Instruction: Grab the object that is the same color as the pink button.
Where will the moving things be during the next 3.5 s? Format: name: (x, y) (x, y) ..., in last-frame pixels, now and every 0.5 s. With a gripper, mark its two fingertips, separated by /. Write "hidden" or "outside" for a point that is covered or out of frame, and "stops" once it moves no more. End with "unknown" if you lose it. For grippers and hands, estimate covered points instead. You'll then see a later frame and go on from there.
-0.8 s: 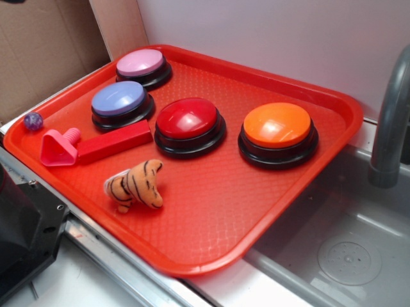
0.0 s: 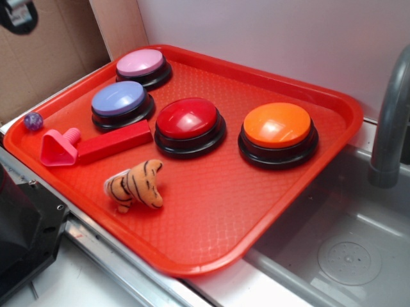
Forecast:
pink triangular-head toy bolt: (60, 148) (60, 148) (60, 148) (62, 147) (66, 145) (70, 144) (81, 113) (110, 75)
long red block: (115, 142) (115, 142) (115, 142) (115, 142) (122, 138) (125, 135) (129, 134) (129, 134)
robot's right gripper: (2, 14)/(30, 30) (26, 58)/(48, 80) (42, 108)/(60, 130) (58, 138)/(73, 160) (60, 145)/(68, 159) (59, 147)/(66, 157) (71, 110)/(80, 119) (104, 69)/(115, 78)

